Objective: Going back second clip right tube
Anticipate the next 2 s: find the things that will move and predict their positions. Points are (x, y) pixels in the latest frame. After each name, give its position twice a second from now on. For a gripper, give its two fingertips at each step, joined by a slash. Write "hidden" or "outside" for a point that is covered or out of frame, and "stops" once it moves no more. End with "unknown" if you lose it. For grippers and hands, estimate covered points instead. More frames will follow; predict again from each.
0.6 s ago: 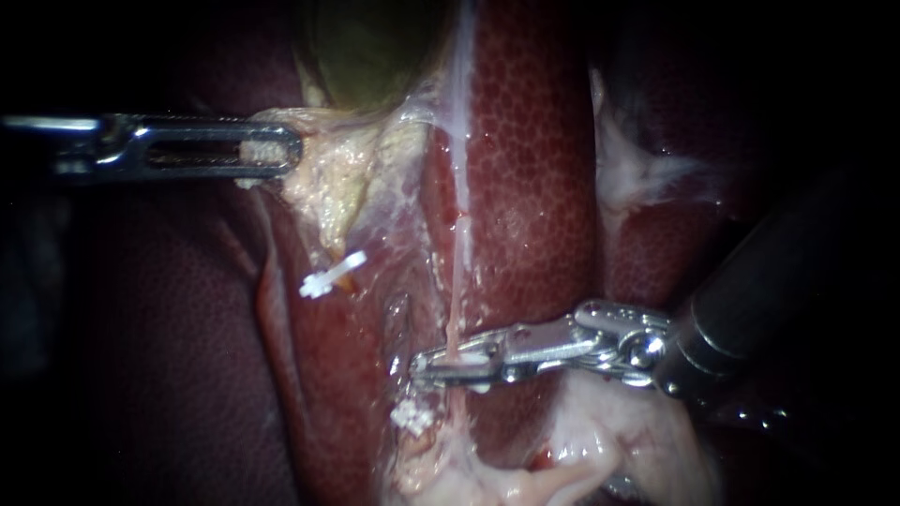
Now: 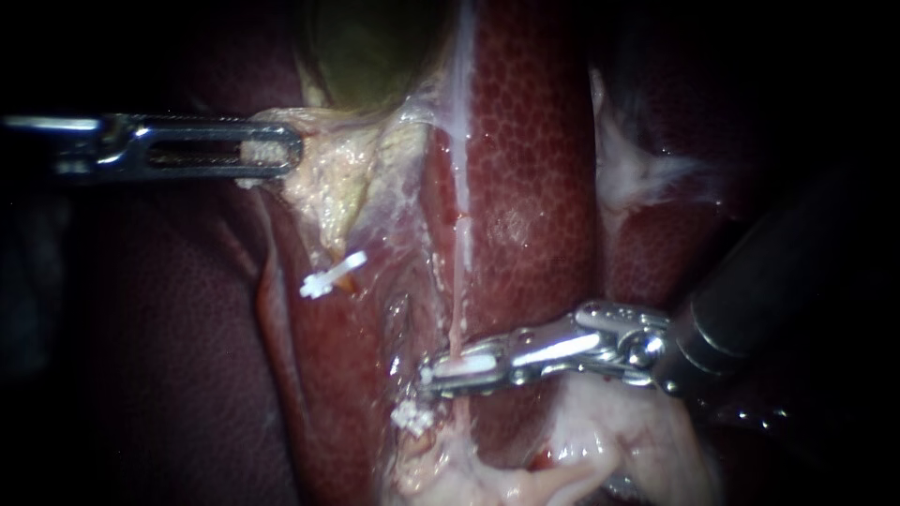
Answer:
green gallbladder with pale fatty neck: (357, 105) (357, 105) (364, 109) (371, 112) (377, 115)
left gripper: (302, 146)/(300, 156) (302, 146)/(300, 156) (317, 152)/(314, 162) (331, 157)/(328, 167) (343, 162)/(339, 171)
right gripper: (423, 368)/(426, 387) (475, 304)/(444, 370) (499, 282)/(480, 356) (524, 259)/(516, 342) (543, 242)/(544, 330)

